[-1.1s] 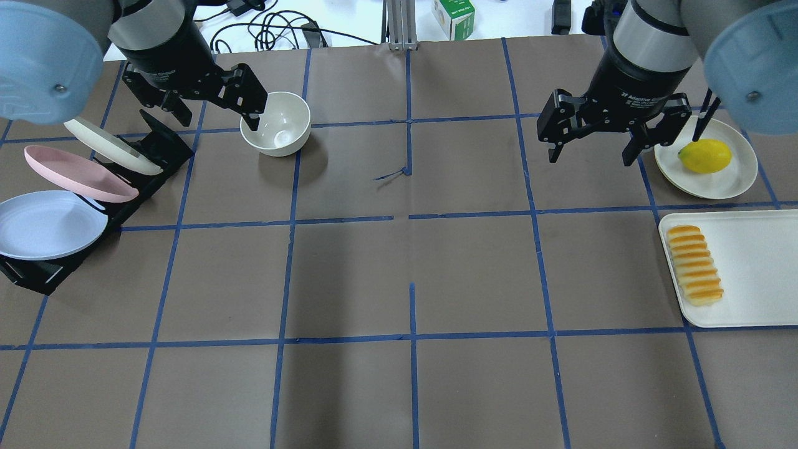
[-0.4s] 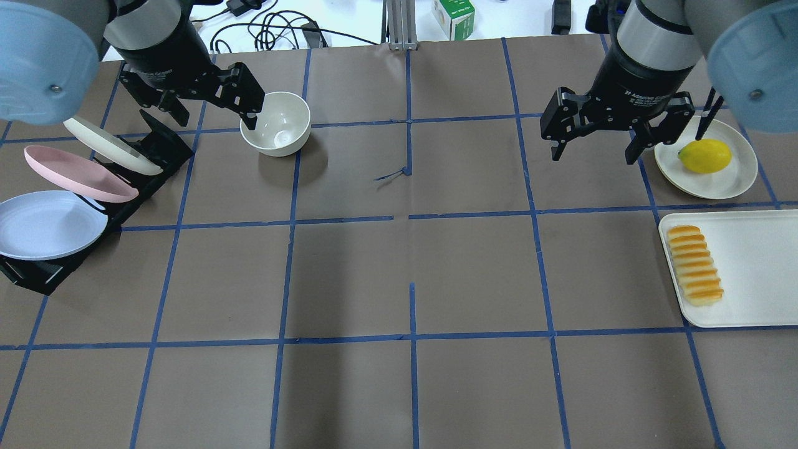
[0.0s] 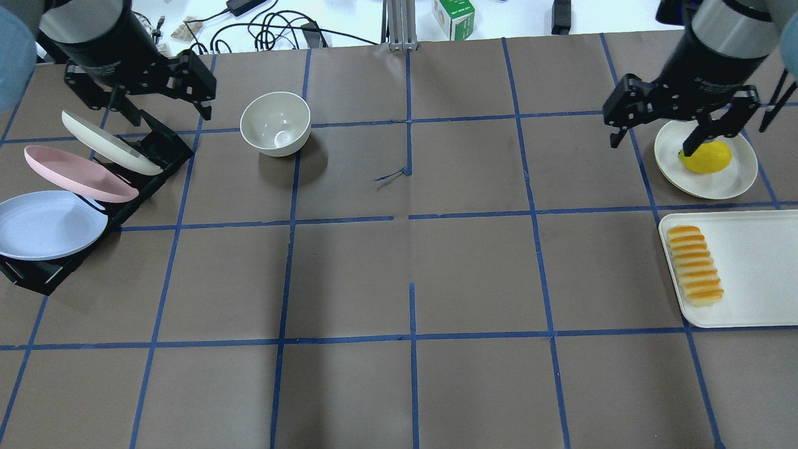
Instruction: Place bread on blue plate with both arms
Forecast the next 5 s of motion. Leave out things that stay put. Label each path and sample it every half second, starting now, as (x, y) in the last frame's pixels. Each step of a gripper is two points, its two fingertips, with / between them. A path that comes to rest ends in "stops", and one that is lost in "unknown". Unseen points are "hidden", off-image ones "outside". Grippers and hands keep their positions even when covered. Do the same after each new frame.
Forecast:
blue plate: (49, 224) (49, 224) (49, 224) (49, 224) (49, 224) (43, 226) (32, 246) (88, 245) (184, 219) (319, 196) (391, 212)
ridged golden bread: (694, 264) (694, 264) (694, 264) (694, 264) (694, 264) (696, 265) (702, 265) (715, 234) (730, 186) (655, 163) (572, 168)
robot's left gripper: (141, 122)/(205, 116) outside/(65, 128) outside outside/(5, 217) outside/(12, 230) outside outside outside (126, 236)/(126, 236) (276, 204)/(276, 204) (356, 222)/(356, 222)
robot's right gripper: (613, 144)/(680, 152) (668, 154)/(731, 159) (682, 183)/(737, 187) (679, 208)/(730, 212) (679, 231)/(726, 237) (672, 245)/(717, 251) (685, 251)/(700, 253) (717, 229)/(723, 230) (723, 168)/(728, 169) (647, 141)/(653, 141) (574, 145)/(580, 145)

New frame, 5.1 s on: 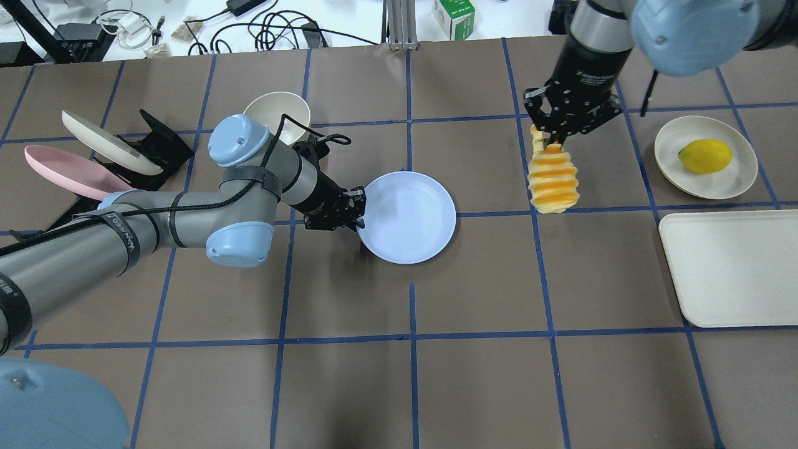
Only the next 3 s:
ridged golden bread: (551, 171) (503, 190) (455, 209) (407, 229) (402, 229) (398, 228) (394, 227)
robot's left gripper: (358, 225)/(361, 224) (305, 194)/(331, 180) (220, 169)/(265, 155) (206, 166)/(266, 153) (184, 166)/(248, 156) (177, 170)/(242, 161) (179, 170)/(243, 161)
robot's right gripper: (547, 149)/(553, 149) (455, 174)/(461, 174) (406, 197)/(410, 197) (399, 206)/(403, 206) (389, 211)/(415, 209) (389, 194)/(435, 191) (485, 145)/(541, 147)

